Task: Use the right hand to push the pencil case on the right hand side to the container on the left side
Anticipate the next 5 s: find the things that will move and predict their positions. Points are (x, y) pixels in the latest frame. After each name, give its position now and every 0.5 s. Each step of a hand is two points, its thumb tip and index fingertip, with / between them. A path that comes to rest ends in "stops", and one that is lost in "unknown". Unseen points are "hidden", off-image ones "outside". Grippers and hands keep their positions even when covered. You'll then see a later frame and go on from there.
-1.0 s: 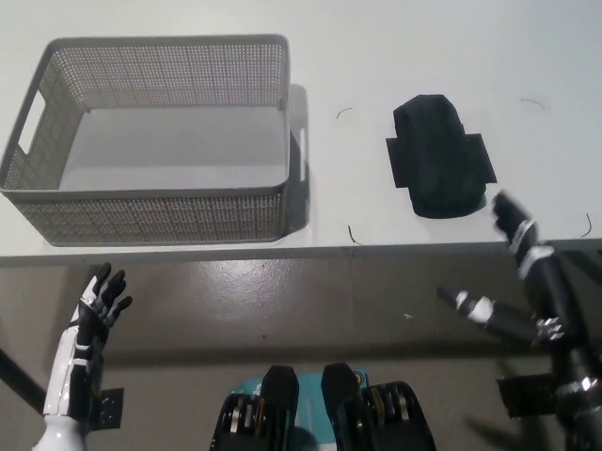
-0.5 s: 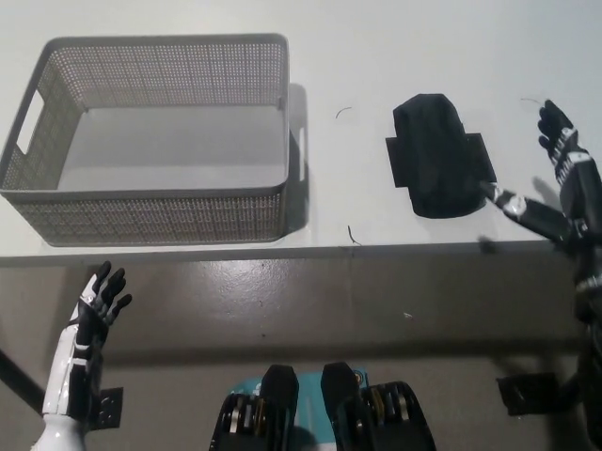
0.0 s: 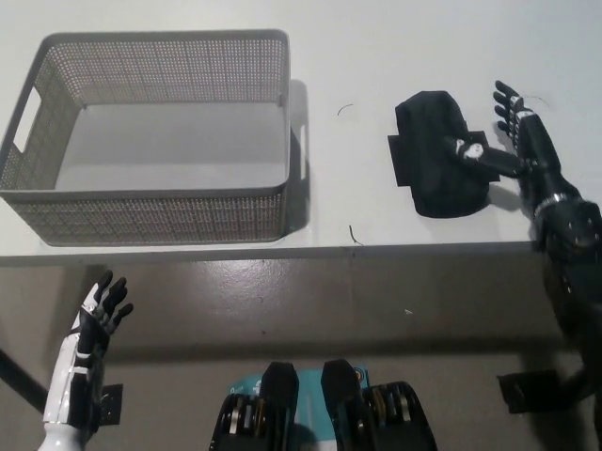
black pencil case: (440, 156) (440, 156) (440, 156) (406, 160) (335, 173) (317, 175) (325, 176) stops
left robot hand: (84, 312)/(109, 272) (88, 310)/(114, 270) (85, 301)/(111, 262) (83, 298)/(110, 259) (83, 294)/(110, 255) (82, 290)/(109, 251) (80, 287)/(107, 246) (82, 286)/(110, 246) (83, 282)/(112, 242) (82, 261)/(111, 220) (82, 253)/(109, 211)
right robot hand: (445, 141)/(497, 82) (440, 101)/(480, 39) (414, 122)/(462, 75) (373, 135)/(422, 89) (302, 145)/(350, 102) (288, 132)/(338, 97) (322, 84)/(373, 57) (386, 29)/(439, 7) (437, 125)/(495, 58) (435, 263)/(490, 171) (423, 322)/(474, 223)

